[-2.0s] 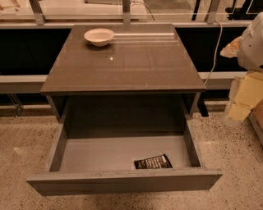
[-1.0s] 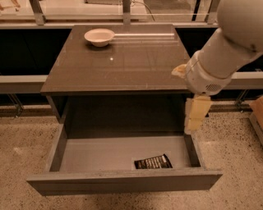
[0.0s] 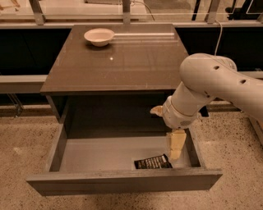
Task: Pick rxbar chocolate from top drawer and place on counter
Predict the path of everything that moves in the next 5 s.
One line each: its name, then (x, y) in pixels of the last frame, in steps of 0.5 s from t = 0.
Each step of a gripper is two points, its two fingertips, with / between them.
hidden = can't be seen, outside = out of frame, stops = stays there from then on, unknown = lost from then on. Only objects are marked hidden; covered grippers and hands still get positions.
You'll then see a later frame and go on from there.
black rxbar chocolate bar: (153, 163) (153, 163) (153, 163) (153, 163) (153, 163) (153, 163) (153, 163) (153, 163) (153, 163) (153, 161) (151, 157)
robot gripper with yellow fingers: (150, 112)/(173, 161) (150, 114)/(169, 162) (146, 121)/(162, 158) (142, 129)/(155, 156) (139, 133)/(153, 161) (137, 136)/(152, 165) (137, 139)/(154, 169) (138, 140)/(156, 171) (138, 141)/(157, 171) (138, 142)/(155, 170) (140, 143)/(151, 164)

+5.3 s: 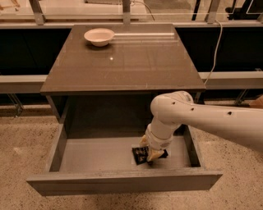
black rxbar chocolate bar: (149, 154) (141, 142) (136, 132) (140, 127) (143, 123) (148, 113) (153, 90) (155, 69) (150, 63) (145, 60) (143, 59)
robot gripper with yellow fingers: (141, 144)/(149, 160) (133, 135)/(141, 150) (127, 126)/(136, 141) (130, 121)/(139, 136) (132, 116)/(143, 131) (137, 106)/(147, 121) (143, 83)/(152, 96) (145, 62)/(154, 75) (142, 56)/(149, 69) (138, 54)/(144, 66) (136, 52)/(141, 64)

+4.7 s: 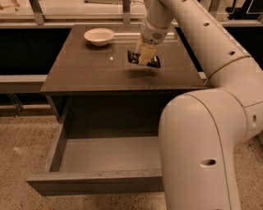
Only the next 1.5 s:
black rxbar chocolate bar: (144, 59) (141, 61) (137, 69) (137, 69)
robot gripper with yellow fingers: (137, 53)/(142, 65) (136, 51)/(141, 66) (134, 46)/(141, 71) (147, 25)/(155, 67)

